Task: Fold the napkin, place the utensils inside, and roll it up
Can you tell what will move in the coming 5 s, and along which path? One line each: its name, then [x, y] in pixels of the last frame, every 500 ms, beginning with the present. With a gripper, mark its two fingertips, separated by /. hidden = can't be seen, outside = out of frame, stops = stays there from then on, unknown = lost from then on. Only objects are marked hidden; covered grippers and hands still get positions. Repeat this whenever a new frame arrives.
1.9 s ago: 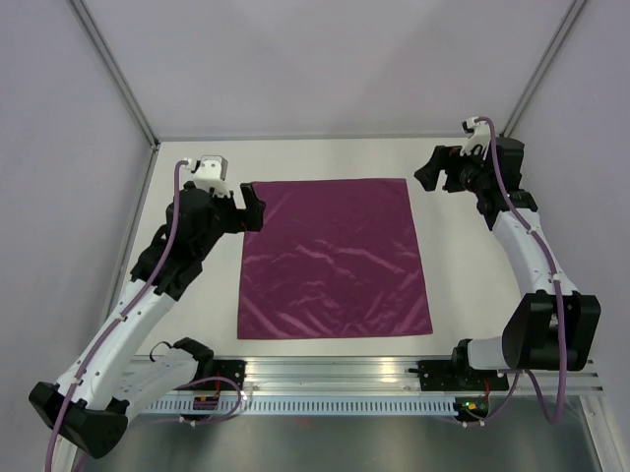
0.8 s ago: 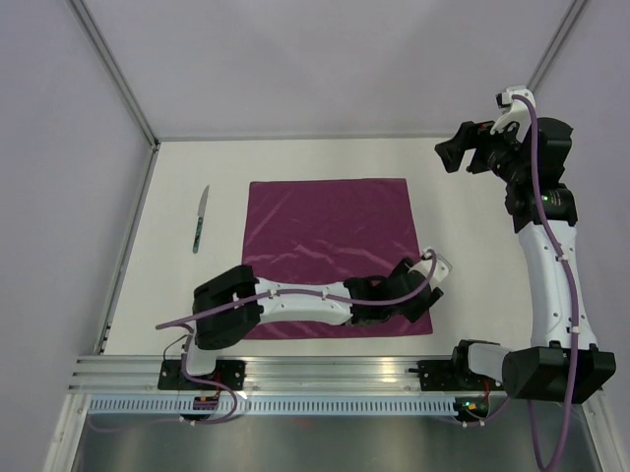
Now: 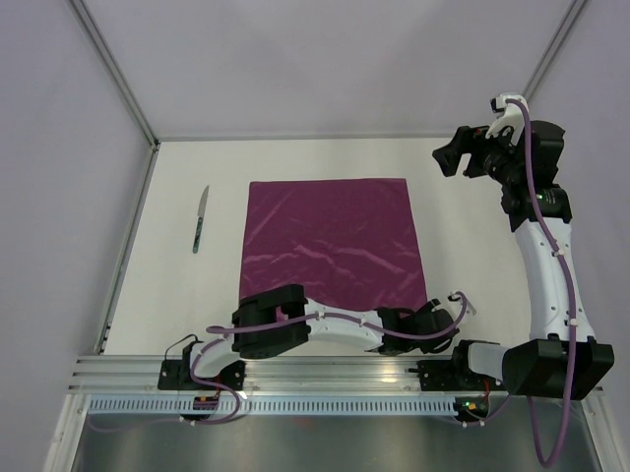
purple cloth napkin: [332, 261] [332, 261] [334, 262] [338, 265] [335, 262] [324, 253] [311, 243] [306, 239] [305, 237] stops
robot's left gripper: [428, 323]/[436, 336] [431, 325]/[435, 331] [434, 328]/[434, 328] [438, 334]/[438, 334] [430, 291]/[430, 291] [356, 230]/[356, 230] [307, 203]/[307, 203] [283, 193]/[283, 193] [277, 183]/[277, 183] [271, 180]/[271, 180] [269, 176]/[269, 176]
robot's right gripper: [436, 151]/[468, 145] [435, 153]/[467, 147] [434, 154]/[464, 149] [434, 154]/[464, 149] [434, 155]/[464, 149] [432, 156]/[462, 150] [428, 159]/[457, 154] [421, 162]/[449, 156] stops

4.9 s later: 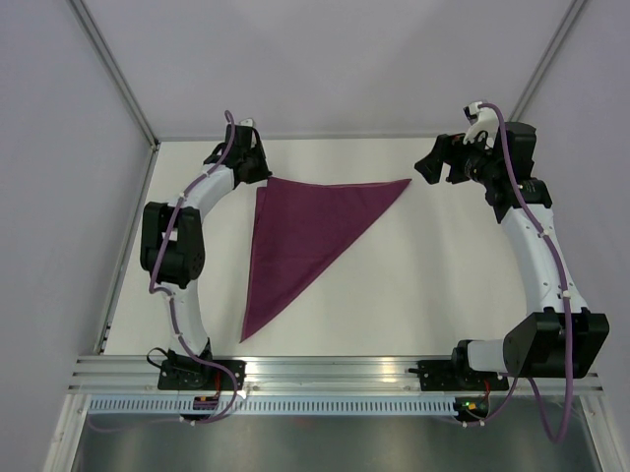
knife with green handle: hidden hidden hidden hidden hidden [201, 219] [201, 219] [201, 219] [200, 217] [206, 212] [247, 192]
robot's left gripper: [269, 176]/[269, 176] [268, 178]/[268, 178] [266, 182]/[266, 182] [266, 184]/[266, 184] [258, 186]/[265, 184] [222, 201]/[236, 195] [184, 232]/[198, 223] [191, 231]/[204, 224] [199, 224]/[202, 222] [205, 220]/[205, 220] [248, 197]/[248, 197]
robot's right gripper: [417, 163]/[445, 157] [416, 166]/[443, 160] [414, 168]/[441, 162] [413, 169]/[440, 163] [412, 170]/[439, 163] [410, 171]/[436, 165] [406, 173]/[431, 167] [400, 175]/[424, 168] [398, 176]/[423, 168] stops

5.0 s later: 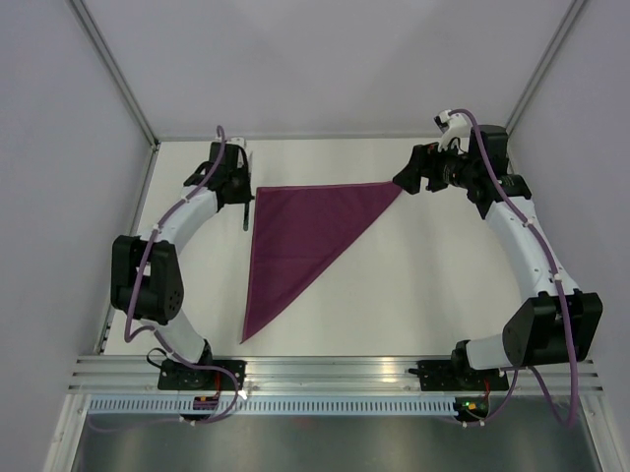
knife with green handle: [248, 192] [304, 223] [329, 243] [333, 249] stops
robot's left gripper: [248, 197]/[249, 197] [311, 229]/[311, 229] [329, 251]/[329, 251] [330, 252]/[330, 252] [332, 254]/[332, 254] [332, 253]/[333, 254] [328, 249]/[338, 255] [296, 200]/[312, 204] [211, 173]/[235, 169] [200, 183]/[224, 179] [200, 188]/[224, 183]
robot's right gripper: [394, 178]/[418, 171] [394, 178]/[418, 170] [393, 179]/[418, 171] [393, 180]/[418, 172] [393, 180]/[418, 172] [393, 181]/[417, 172] [392, 181]/[416, 173] [385, 183]/[408, 171] [298, 302]/[303, 276] [267, 349]/[264, 328] [246, 361]/[243, 344]

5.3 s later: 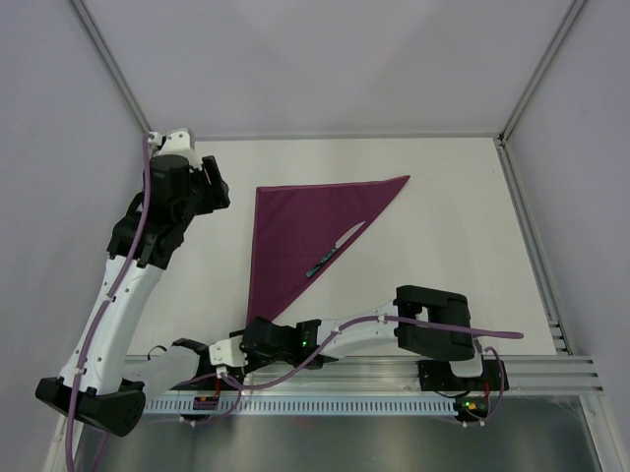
purple cloth napkin: [303, 236] [303, 236] [303, 236] [304, 235] [306, 233] [310, 225] [314, 221] stops
robot's left gripper: [201, 191]/[225, 186] [201, 193]/[225, 188] [202, 194]/[225, 190] [203, 195]/[226, 191] [206, 193]/[229, 189] [212, 193]/[235, 190] [217, 193]/[239, 190] [220, 190]/[241, 187] [221, 192]/[243, 189] stops
robot's right gripper: [244, 353]/[242, 336] [244, 348]/[242, 333] [241, 340]/[241, 333] [238, 327]/[238, 327] [250, 299]/[250, 299] [296, 227]/[296, 227] [342, 211]/[342, 211] [353, 212]/[353, 212] [356, 220]/[356, 220] [357, 223]/[357, 223] [357, 215]/[362, 209]

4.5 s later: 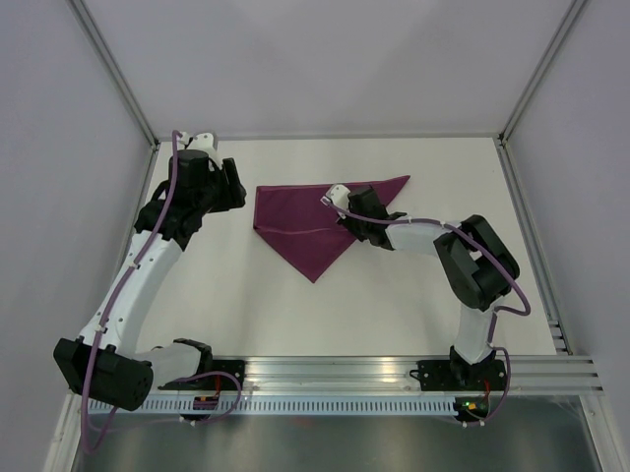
purple cloth napkin: [316, 219] [316, 219] [316, 219] [316, 219] [316, 219] [316, 219] [315, 221] [313, 222] [309, 225] [304, 227] [302, 230]
robot's left gripper: [222, 194]/[244, 192] [224, 195]/[246, 192] [225, 197]/[248, 194] [228, 198]/[250, 196] [228, 200]/[251, 197] [229, 204]/[251, 201] stops
robot's right gripper: [357, 223]/[357, 223] [357, 215]/[362, 209] [384, 172]/[398, 167] [408, 179]/[421, 184] [406, 177]/[415, 182] [406, 176]/[411, 180] [403, 180]/[403, 180] [381, 156]/[381, 156] [333, 198]/[333, 198] [313, 235]/[313, 235] [311, 254]/[311, 254]

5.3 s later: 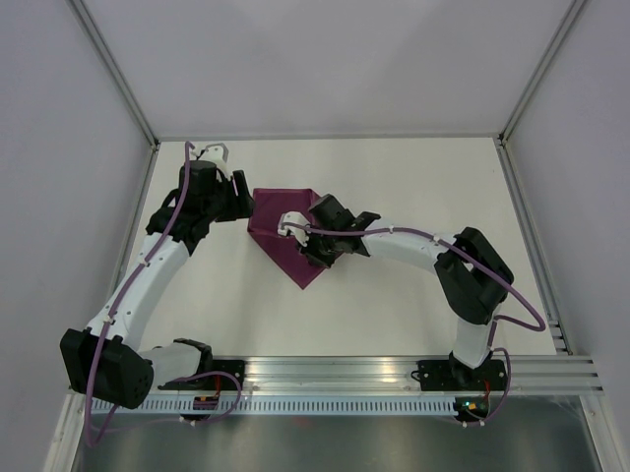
robot's left gripper: [231, 206]/[253, 203] [233, 208]/[255, 206] [235, 209]/[256, 207] [235, 207]/[257, 205] [296, 225]/[321, 236] [332, 244]/[349, 261] [336, 254]/[349, 271] [328, 251]/[341, 267] [325, 252]/[335, 264] stops
robot's right gripper: [310, 261]/[310, 261] [309, 271]/[309, 271] [304, 274]/[306, 267] [304, 252]/[307, 246] [387, 183]/[393, 181] [394, 186]/[399, 184] [396, 191]/[401, 190] stops

